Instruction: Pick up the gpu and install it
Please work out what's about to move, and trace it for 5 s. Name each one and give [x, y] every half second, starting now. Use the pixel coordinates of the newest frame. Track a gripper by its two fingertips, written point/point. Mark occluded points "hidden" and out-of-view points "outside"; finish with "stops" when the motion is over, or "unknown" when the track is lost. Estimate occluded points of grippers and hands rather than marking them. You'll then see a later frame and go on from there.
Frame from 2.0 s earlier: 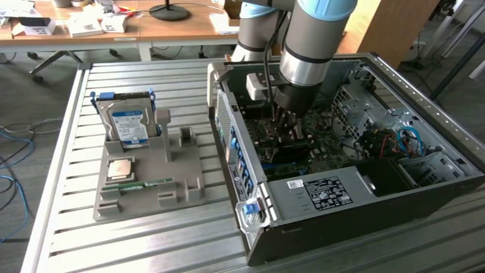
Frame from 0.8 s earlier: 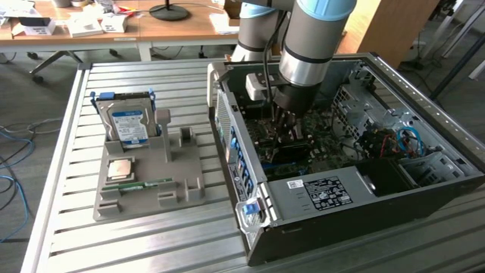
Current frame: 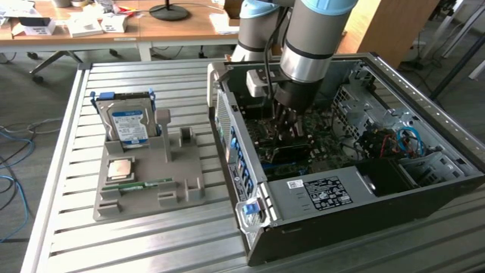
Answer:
gripper: [278, 141]/[279, 141] [279, 140]/[279, 140] [279, 139]/[279, 139] [278, 139]/[278, 139] [272, 140]/[272, 140] [268, 140]/[268, 141] stops

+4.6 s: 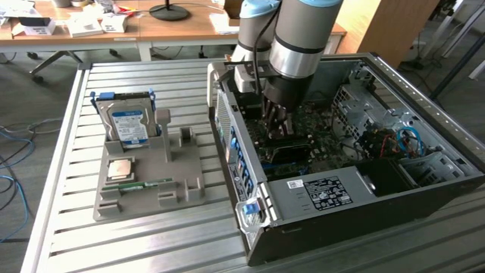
gripper: [269, 140]/[269, 140] [265, 141]/[265, 141] [261, 141]/[261, 141] [257, 142]/[257, 142] [254, 142]/[254, 143] [253, 143]/[253, 143] stops

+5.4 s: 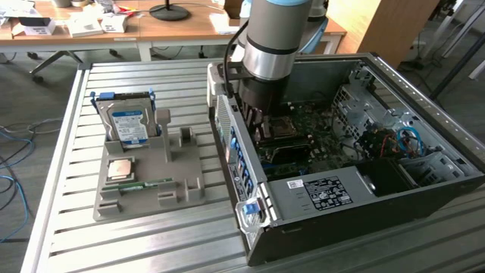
gripper: [250, 143]/[250, 143] [249, 143]/[249, 143] [249, 143]/[249, 143] [249, 143]/[249, 143] [252, 142]/[252, 143] [255, 142]/[255, 142] [259, 141]/[259, 142] [262, 141]/[262, 141] [265, 140]/[266, 140] [271, 139]/[271, 140] [276, 138]/[276, 139]

